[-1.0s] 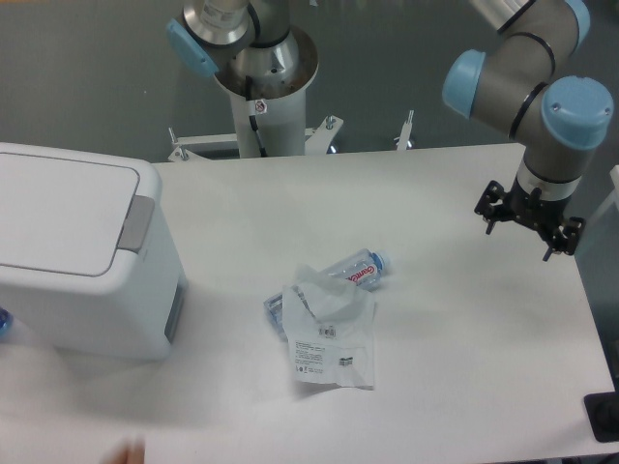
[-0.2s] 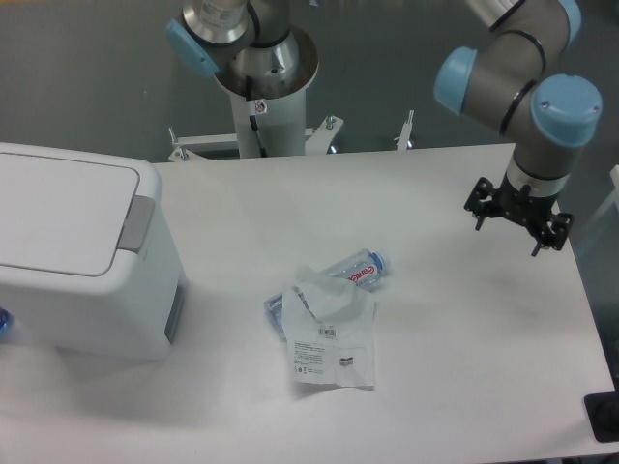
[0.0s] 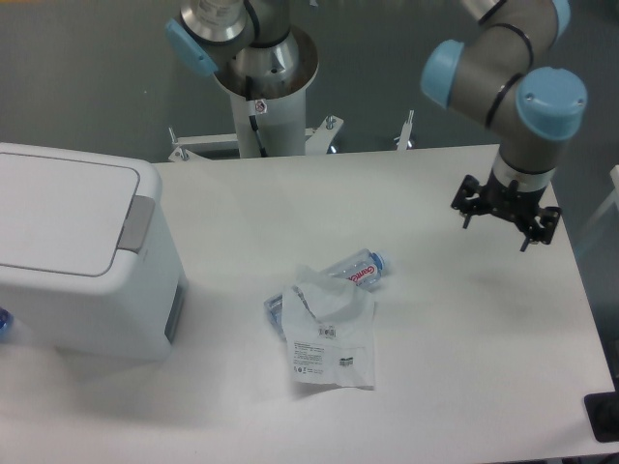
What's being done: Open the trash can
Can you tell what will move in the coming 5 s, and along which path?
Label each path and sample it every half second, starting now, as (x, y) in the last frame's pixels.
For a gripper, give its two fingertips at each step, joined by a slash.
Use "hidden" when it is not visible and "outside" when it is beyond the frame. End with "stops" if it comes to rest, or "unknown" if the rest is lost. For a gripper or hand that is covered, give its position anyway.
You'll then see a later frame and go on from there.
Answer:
white trash can lid: (58, 214) (58, 214) (58, 214) (58, 214) (58, 214) (58, 214) hidden (3, 130) hidden hidden hidden
gripper: (523, 244)/(469, 223) (466, 254)/(409, 242) (389, 244)/(328, 237) (321, 244)/(254, 240) (252, 229)/(179, 221) (222, 231)/(149, 221) (214, 236)/(144, 226) (214, 238)/(144, 228) (264, 235)/(190, 228) (400, 257)/(333, 257) (493, 272)/(430, 271)

